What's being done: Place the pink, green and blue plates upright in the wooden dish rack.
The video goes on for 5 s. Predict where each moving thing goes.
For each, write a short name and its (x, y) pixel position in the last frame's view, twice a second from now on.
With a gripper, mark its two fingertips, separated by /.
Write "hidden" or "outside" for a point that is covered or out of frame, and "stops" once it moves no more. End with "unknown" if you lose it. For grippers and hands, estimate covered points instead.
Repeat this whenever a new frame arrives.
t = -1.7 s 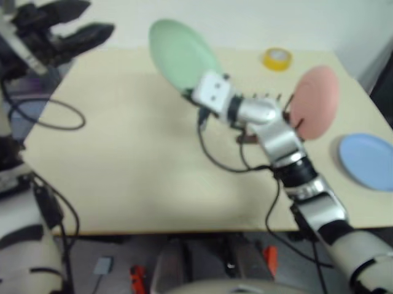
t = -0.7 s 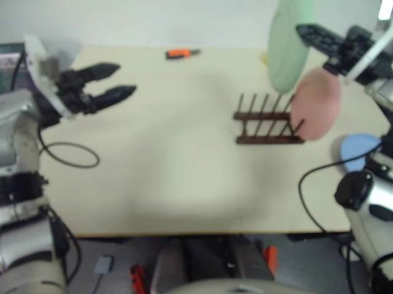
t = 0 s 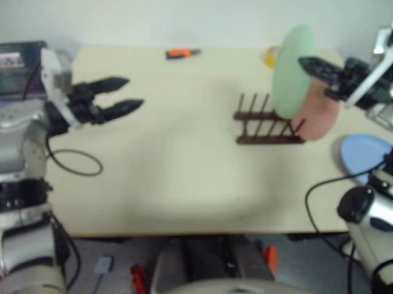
green plate: (294, 72) (294, 78) (293, 86) (291, 95) (289, 98) stops
blue plate: (373, 163) (373, 163) (373, 163) (373, 163) (373, 163) (373, 163) (373, 163) (373, 163) (373, 162) (373, 158) (374, 147)
left gripper: (130, 80)/(144, 102) (131, 82)/(146, 102) (132, 82)/(147, 103) (133, 83)/(147, 104) (136, 85)/(149, 106) (160, 99)/(170, 123) (200, 126)/(204, 152) (211, 140)/(215, 165) (210, 139)/(215, 165) (209, 136)/(214, 161) (211, 133)/(216, 158)
right gripper: (298, 60)/(302, 58) (298, 67)/(302, 65) (299, 73)/(303, 71) (300, 73)/(306, 71) (312, 83)/(325, 78) (338, 119)/(358, 106) (353, 156)/(374, 141) (349, 178)/(370, 163) (345, 180)/(363, 168) (350, 169)/(361, 164) (353, 162)/(359, 160)

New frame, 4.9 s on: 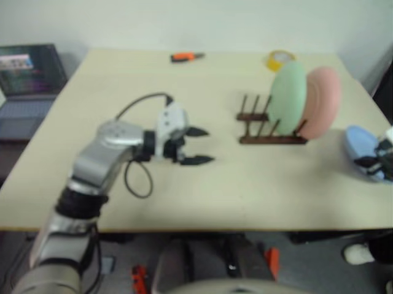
green plate: (289, 98) (289, 98) (289, 98) (289, 98) (289, 98) (289, 98) (289, 98) (289, 98) (289, 98) (290, 99) (298, 101)
blue plate: (372, 155) (382, 117) (392, 80) hidden (299, 0) (269, 0) (264, 23) (264, 57) (262, 78) (262, 85) (262, 93)
left gripper: (210, 134)/(216, 159) (214, 129)/(219, 154) (217, 124)/(222, 149) (210, 120)/(217, 146) (201, 118)/(210, 142) (195, 118)/(205, 142) (192, 120)/(203, 144) stops
right gripper: (353, 162)/(359, 160) outside outside outside (319, 0)/(323, 0) (294, 0)/(297, 0) (271, 12)/(275, 10) (266, 60)/(270, 59) (264, 78)/(267, 77) (264, 84)/(268, 83) (265, 86)/(272, 85)

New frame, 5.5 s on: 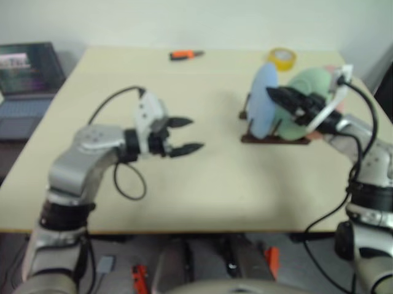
green plate: (305, 104) (305, 104) (305, 104) (305, 104) (305, 104) (305, 104) (304, 104) (299, 103) (294, 102) stops
left gripper: (194, 121)/(205, 145) (197, 121)/(207, 145) (208, 121)/(216, 146) (210, 123)/(218, 147) (210, 123)/(218, 148) (210, 124)/(217, 149) (210, 124)/(217, 149) (209, 125)/(217, 149) (208, 125)/(216, 149) (185, 118)/(193, 142) (138, 110)/(151, 132)
right gripper: (266, 88)/(276, 87) (280, 93)/(294, 87) (316, 119)/(329, 117) (310, 134)/(330, 131) (309, 136)/(333, 132) (310, 134)/(334, 129) (309, 129)/(334, 121) (309, 119)/(335, 111) (310, 110)/(338, 102) (366, 148)/(375, 137) (374, 143)/(386, 129)

